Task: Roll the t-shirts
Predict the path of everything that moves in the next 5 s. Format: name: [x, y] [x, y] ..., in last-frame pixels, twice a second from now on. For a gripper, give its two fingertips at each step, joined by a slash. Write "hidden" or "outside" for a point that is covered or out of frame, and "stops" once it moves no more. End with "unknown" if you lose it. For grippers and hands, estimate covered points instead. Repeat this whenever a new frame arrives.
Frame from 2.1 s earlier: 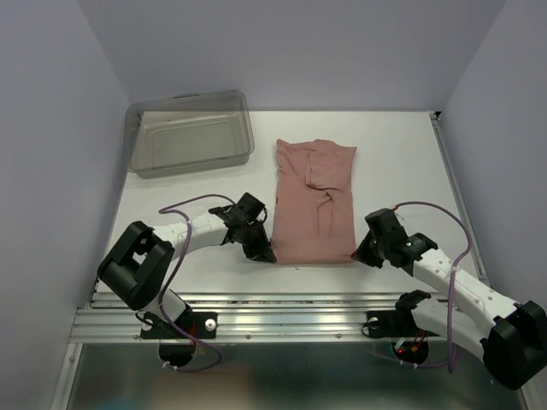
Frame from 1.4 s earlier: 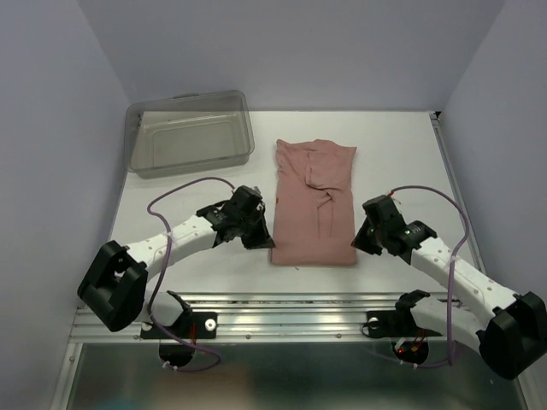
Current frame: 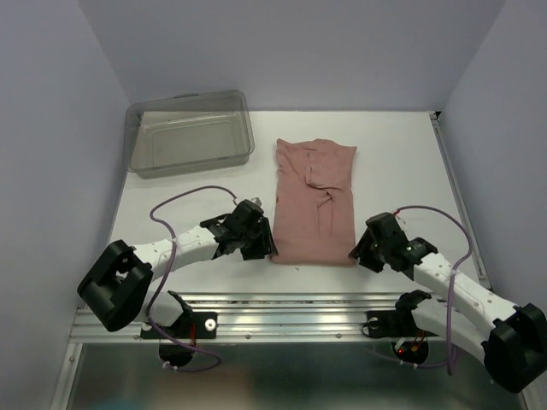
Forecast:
robot's left gripper: [265, 255]/[277, 252] [268, 262]/[280, 258] [276, 261]/[276, 261] [278, 255]/[278, 255] [275, 251]/[275, 251] [277, 239]/[277, 239] [278, 230]/[278, 230] [278, 225]/[278, 225] [272, 218]/[281, 215] [279, 205]/[279, 205] [291, 229]/[291, 229]
robot's right gripper: [350, 254]/[360, 261] [348, 262]/[356, 267] [351, 264]/[352, 264] [353, 256]/[353, 256] [353, 249]/[353, 249] [355, 240]/[355, 240] [357, 233]/[357, 233] [356, 228]/[356, 228] [350, 213]/[362, 220] [356, 217]/[356, 217] [349, 240]/[349, 240]

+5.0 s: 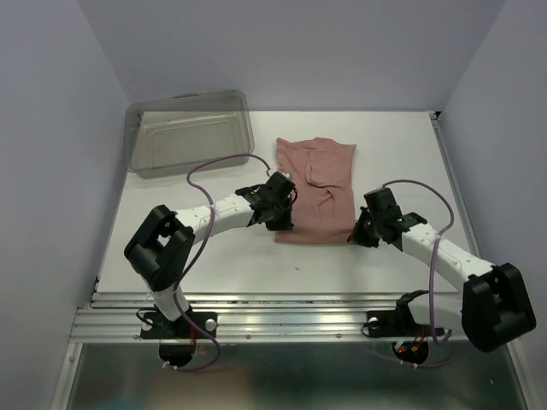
pink t-shirt: [315, 193] [315, 192] [315, 191] [315, 190] [315, 190] [316, 190] [317, 192] [319, 195] [318, 202] stops
robot's left gripper: [291, 229]/[291, 229] [289, 219]/[289, 219] [289, 217]/[289, 217] [298, 214]/[298, 214] [293, 219]/[293, 219] [283, 206]/[283, 206] [284, 211]/[284, 211] [281, 210]/[281, 210] [271, 201]/[271, 201] [230, 162]/[232, 162] [208, 174]/[217, 171]
robot's right gripper: [349, 239]/[349, 239] [347, 219]/[347, 219] [345, 219]/[345, 219] [331, 211]/[331, 211] [323, 221]/[323, 221] [346, 205]/[346, 205] [348, 220]/[348, 220] [345, 234]/[345, 234] [340, 241]/[340, 241] [300, 230]/[322, 221] [286, 245]/[306, 226]

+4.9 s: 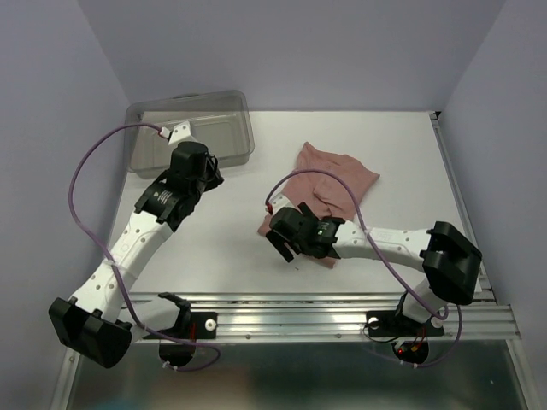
pink t-shirt: [318, 204] [318, 204] [318, 204] [318, 205] [317, 206] [312, 210] [305, 212] stops
robot's left gripper: [211, 172]/[218, 170] [203, 182]/[214, 177] [204, 182]/[215, 177] [205, 182]/[216, 177] [208, 187]/[219, 182] [206, 186]/[218, 182] [207, 188]/[218, 184] [210, 191]/[222, 188] [217, 200]/[227, 198] [248, 223]/[248, 223] [257, 222]/[257, 222]
robot's right gripper: [288, 245]/[309, 226] [285, 250]/[303, 229] [287, 252]/[304, 231] [294, 243]/[304, 233] [298, 240]/[298, 240] [283, 249]/[283, 249] [275, 244]/[275, 244] [276, 244]/[276, 244] [280, 240]/[280, 240] stops

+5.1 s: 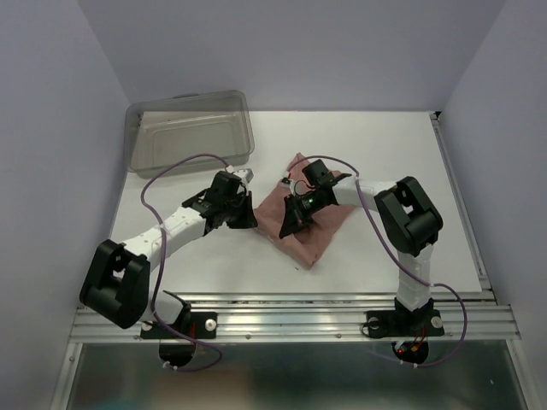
robot's left gripper: [257, 224]/[257, 224] [258, 222]/[258, 222] [264, 215]/[264, 215] [265, 214]/[265, 214] [265, 214]/[265, 214] [266, 212]/[266, 212] [266, 212]/[266, 212] [265, 211]/[265, 211] [263, 202]/[263, 202] [272, 219]/[272, 219] [274, 222]/[274, 222]
robot's right gripper: [280, 236]/[280, 236] [280, 236]/[280, 236] [278, 231]/[288, 231] [285, 249]/[301, 239] [291, 259]/[305, 248] [296, 253]/[302, 249] [294, 255]/[294, 255] [295, 253]/[295, 252] [295, 250]/[296, 250] [298, 246]/[299, 246] [300, 245]/[302, 245]

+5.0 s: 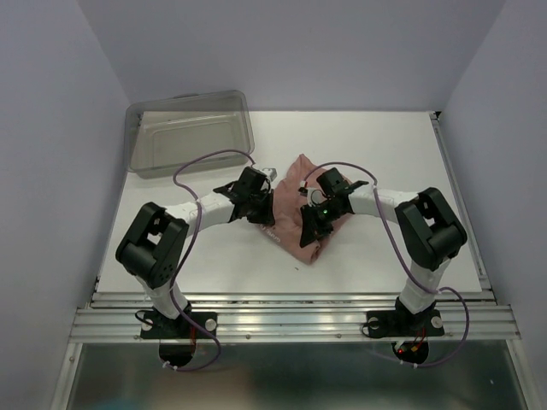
robot's left gripper: [274, 222]/[274, 222] [276, 220]/[276, 220] [276, 217]/[276, 217] [271, 213]/[271, 213] [264, 209]/[264, 209] [261, 214]/[261, 214] [256, 224]/[256, 224] [269, 211]/[269, 211] [267, 217]/[267, 217] [259, 212]/[259, 212] [256, 207]/[256, 207]
robot's right gripper: [300, 245]/[302, 245] [303, 230]/[314, 227] [301, 240]/[301, 240] [310, 245]/[310, 245] [300, 231]/[300, 231] [290, 237]/[290, 237] [303, 229]/[303, 229] [309, 240]/[309, 240] [318, 247]/[318, 247] [319, 237]/[319, 237] [318, 241]/[318, 241]

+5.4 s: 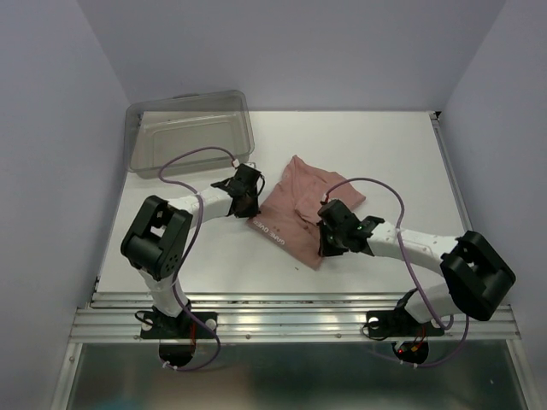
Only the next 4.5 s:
robot's left gripper: [254, 215]/[254, 215] [255, 233]/[255, 233] [256, 216]/[256, 216] [279, 222]/[279, 222] [261, 220]/[261, 220] [244, 235]/[254, 232] [242, 240]/[252, 236] [242, 238]/[251, 234] [245, 239]/[251, 236] [239, 241]/[250, 236]
robot's right gripper: [320, 252]/[320, 252] [328, 240]/[328, 240] [322, 229]/[325, 228] [295, 238]/[295, 238] [294, 228]/[298, 228] [318, 254]/[333, 257] [319, 264]/[331, 268] [323, 260]/[328, 262] [317, 261]/[323, 263] [316, 260]/[324, 263]

